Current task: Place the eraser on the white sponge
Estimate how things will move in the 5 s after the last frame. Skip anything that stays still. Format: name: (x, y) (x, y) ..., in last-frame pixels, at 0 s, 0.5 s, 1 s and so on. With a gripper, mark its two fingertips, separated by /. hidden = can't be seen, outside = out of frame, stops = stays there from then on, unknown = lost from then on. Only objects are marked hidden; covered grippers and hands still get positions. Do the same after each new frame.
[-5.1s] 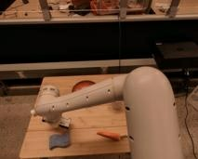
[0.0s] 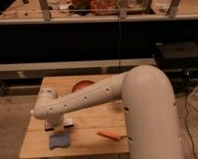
robot's right gripper: (59, 122)/(60, 128) (59, 122)/(60, 128) (59, 122)/(61, 128) (59, 123)/(61, 128) (59, 123)/(62, 128) (60, 122)/(62, 128) (60, 122)/(62, 128) (60, 122)/(63, 128) (58, 126)/(61, 132) (58, 131)/(59, 138) (57, 134)/(58, 141)

